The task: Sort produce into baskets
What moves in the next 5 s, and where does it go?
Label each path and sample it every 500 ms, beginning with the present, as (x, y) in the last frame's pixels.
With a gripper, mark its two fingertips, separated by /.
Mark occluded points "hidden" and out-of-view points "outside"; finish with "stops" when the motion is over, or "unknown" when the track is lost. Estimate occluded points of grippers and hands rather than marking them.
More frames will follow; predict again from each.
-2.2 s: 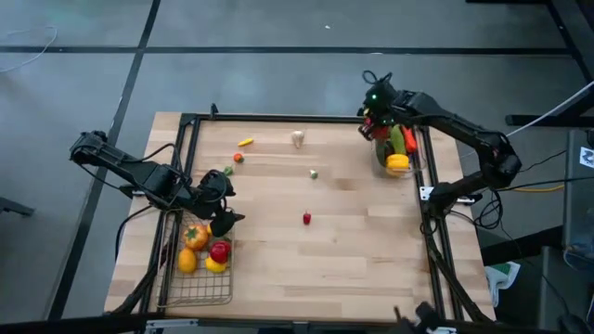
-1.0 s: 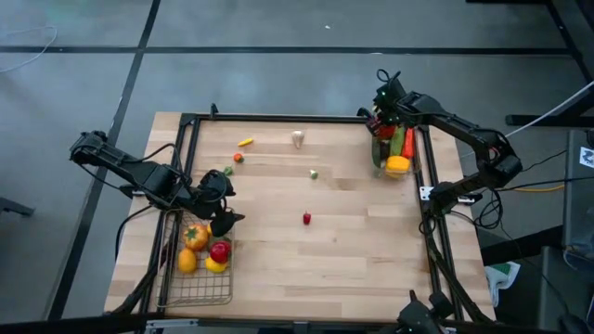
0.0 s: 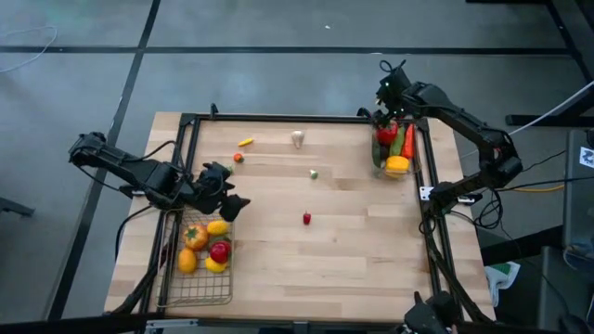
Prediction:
robot's left gripper: (235, 187)/(250, 201) (235, 162)/(252, 175) (228, 146)/(247, 158) (230, 146)/(247, 160) (232, 149)/(248, 163) (233, 151)/(247, 162) (234, 153)/(246, 161) (235, 154)/(244, 161) (237, 156)/(244, 161) (238, 157)/(243, 161) (234, 159)/(239, 163)
robot's right gripper: (381, 116)/(395, 105) (361, 116)/(372, 105) (340, 139)/(347, 124) (332, 168)/(334, 150) (323, 185)/(323, 166) stops

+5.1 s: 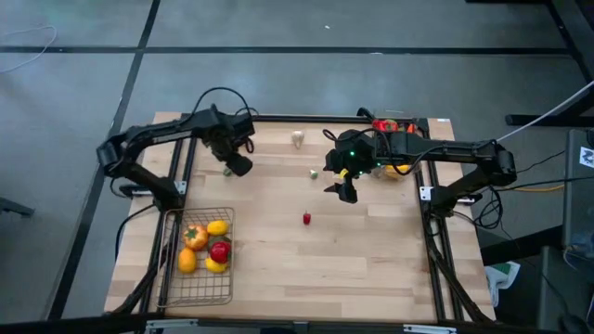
robot's left gripper: (231, 163)/(235, 167) (212, 197)/(216, 201) (201, 216)/(205, 222) (200, 217)/(204, 223) (203, 218)/(208, 228) (235, 186)/(241, 195) (224, 163)/(233, 170) (226, 165)/(235, 171) (225, 168)/(233, 174) (227, 170)/(234, 175) (242, 173)/(246, 176)

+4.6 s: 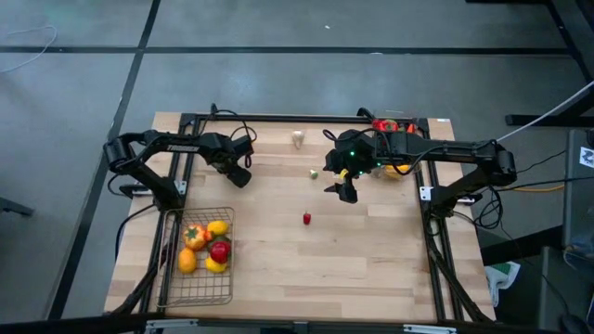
small green vegetable: hidden hidden (291, 190) (293, 199) (296, 212) (294, 220) stops
robot's left gripper: (228, 171)/(234, 175) (249, 172)/(254, 175) (285, 183)/(287, 186) (299, 205)/(297, 209) (300, 214)/(298, 219) (299, 222)/(296, 227) stops
robot's right gripper: (324, 190)/(323, 170) (324, 190)/(323, 170) (322, 188)/(319, 168) (314, 194)/(308, 172) (307, 220)/(298, 197) (299, 227)/(291, 205) (299, 232)/(291, 211) (297, 227)/(292, 215) stops

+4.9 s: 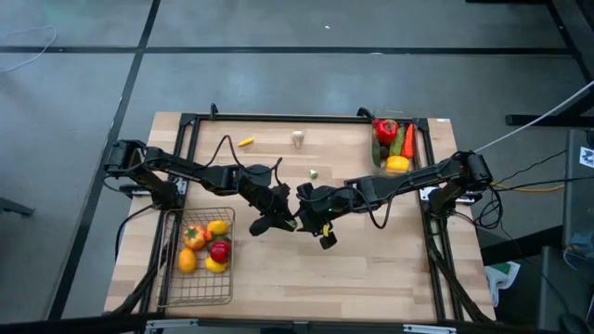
robot's left gripper: (296, 225)/(293, 231) (296, 225)/(293, 231) (296, 226)/(293, 231) (296, 226)/(293, 231) (300, 217)/(296, 228) (301, 211)/(297, 223) stops
robot's right gripper: (296, 229)/(292, 218) (295, 227)/(293, 221) (295, 227)/(293, 223) (294, 225)/(294, 224) (294, 223)/(294, 223) (316, 199)/(316, 199) (369, 160)/(369, 160) (379, 151)/(379, 151) (387, 149)/(388, 149) (385, 156)/(387, 150) (382, 159)/(385, 148)

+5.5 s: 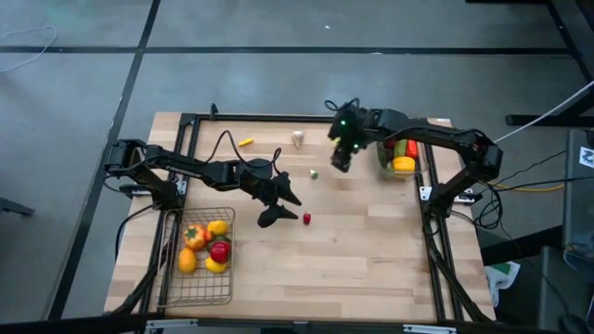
robot's left gripper: (301, 206)/(298, 218) (298, 206)/(295, 219) (296, 207)/(293, 219) (296, 207)/(293, 219) (295, 207)/(292, 220) (295, 207)/(292, 220) (295, 208)/(292, 220) (295, 208)/(292, 220) (294, 208)/(292, 220) (295, 202)/(294, 215) (296, 187)/(297, 199)
robot's right gripper: (333, 159)/(337, 149) (312, 175)/(315, 165) (310, 175)/(313, 165) (311, 176)/(314, 166) (311, 180)/(314, 171) (312, 179)/(314, 173) (319, 170)/(320, 164) (346, 155)/(347, 149) (368, 149)/(369, 143) (398, 158)/(400, 152) (397, 165)/(400, 154)

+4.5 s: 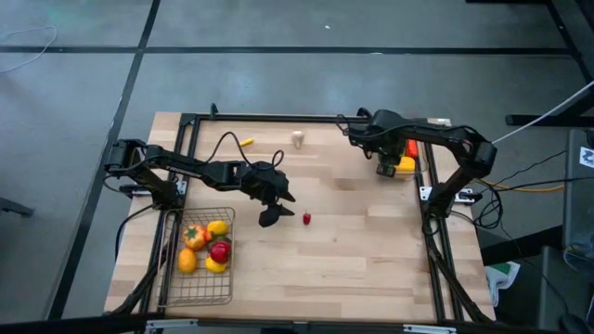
robot's left gripper: (295, 202)/(294, 215) (296, 187)/(297, 199) (280, 144)/(286, 153) (250, 135)/(260, 141) (242, 134)/(252, 140) (241, 132)/(248, 141) (243, 138)/(250, 148) (245, 135)/(253, 144) (244, 142)/(251, 151) (247, 147)/(250, 150) (250, 149)/(252, 151)
robot's right gripper: (398, 158)/(400, 152) (397, 165)/(400, 154) (396, 166)/(400, 152) (391, 165)/(396, 151) (390, 165)/(394, 151) stops

